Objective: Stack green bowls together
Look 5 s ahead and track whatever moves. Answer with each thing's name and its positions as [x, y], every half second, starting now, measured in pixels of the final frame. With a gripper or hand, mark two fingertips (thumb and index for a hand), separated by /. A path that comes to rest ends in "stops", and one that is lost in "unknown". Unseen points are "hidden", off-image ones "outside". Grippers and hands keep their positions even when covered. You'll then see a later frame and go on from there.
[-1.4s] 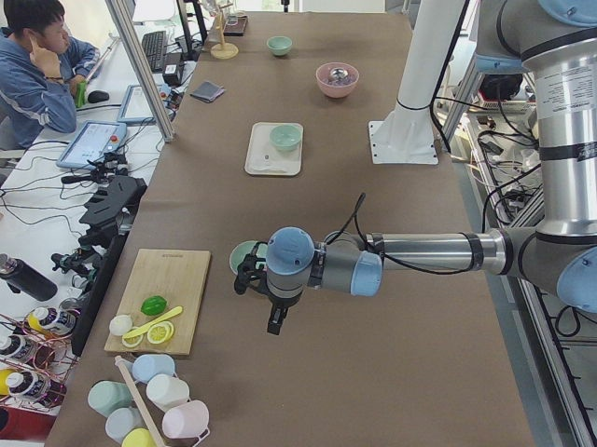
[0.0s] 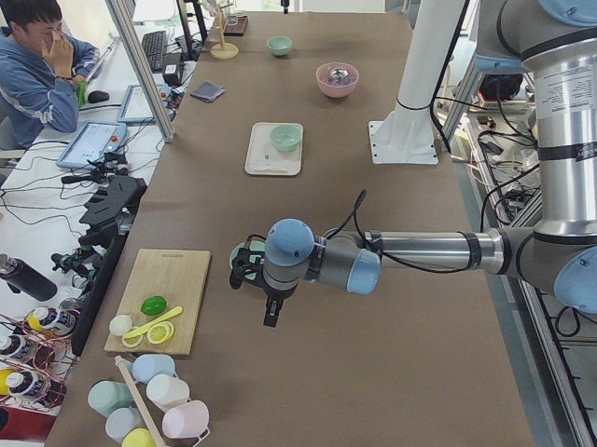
green bowl: [279, 45] [279, 45] [279, 45] [279, 45] [278, 45] [274, 48] [270, 51] [266, 55] [268, 73] [274, 86] [281, 99]
left gripper: [269, 326]/[271, 319] [268, 329]/[271, 323] [268, 331]/[271, 324] [268, 331]/[271, 325] [268, 329]/[270, 322] [267, 318]/[269, 312] [266, 308]/[268, 301] [264, 298]/[266, 291] [253, 289]/[255, 281] [250, 280]/[252, 273] [249, 271]/[251, 265]
right gripper: [285, 14]/[287, 13] [285, 18]/[287, 17] [280, 27]/[282, 26] [276, 36]/[278, 34] [276, 42]/[278, 40] [273, 45]/[275, 43] [270, 47]/[272, 45] [267, 50]/[269, 48] [271, 69]/[272, 67] [278, 82]/[279, 80] [286, 94]/[287, 92]
hand on the left: [44, 42]/[53, 31] [26, 49]/[25, 41] [24, 49]/[20, 41] stops

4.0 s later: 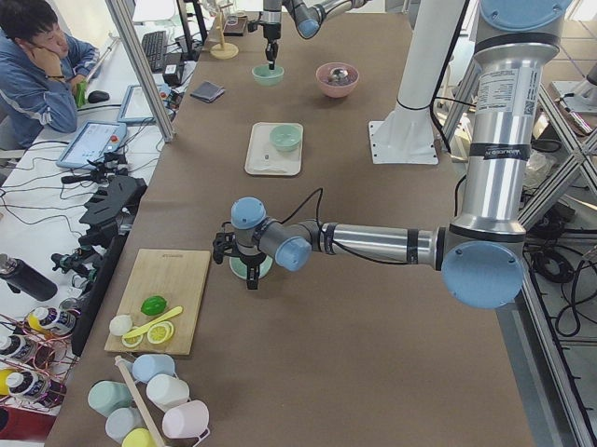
green bowl: [268, 75] [275, 87] [282, 100] [285, 111] [285, 120] [285, 129] [285, 133] stops
green bowl: [250, 260] hidden hidden hidden hidden hidden [263, 150] [282, 126] [283, 127] stops
left gripper: [252, 289]/[254, 280] [250, 279]/[252, 272] [249, 270]/[251, 265] [250, 256]/[252, 252] [253, 237]/[255, 233] [254, 200]/[257, 197] [263, 163]/[266, 160] [281, 132]/[284, 129] [284, 131]/[287, 128] [287, 130]/[290, 126] [283, 149]/[286, 145]
right gripper: [271, 70]/[272, 68] [279, 82]/[280, 81] [286, 95]/[287, 93] [290, 106]/[291, 104] [289, 115]/[290, 113] [288, 112]/[292, 108] [282, 94]/[289, 89] [271, 61]/[277, 57] [272, 56]/[278, 52] [273, 52]/[279, 47] [274, 45]/[280, 41]

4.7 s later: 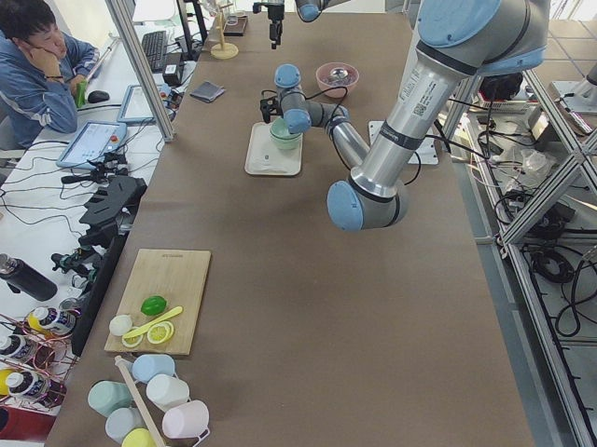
left gripper: [288, 129]/[291, 125] [278, 166]/[282, 163] [268, 202]/[272, 201] [258, 239]/[263, 239] [265, 282]/[272, 280] [273, 326]/[282, 321] [275, 337]/[283, 331] [276, 348]/[285, 340] [275, 351]/[284, 343] stops
right gripper: [273, 49]/[279, 45] [275, 42]/[280, 38] [278, 35]/[281, 32] [280, 27]/[283, 26] [279, 25]/[281, 23] [277, 22]/[279, 20] [274, 18]/[276, 17] [271, 14]/[273, 13] stops

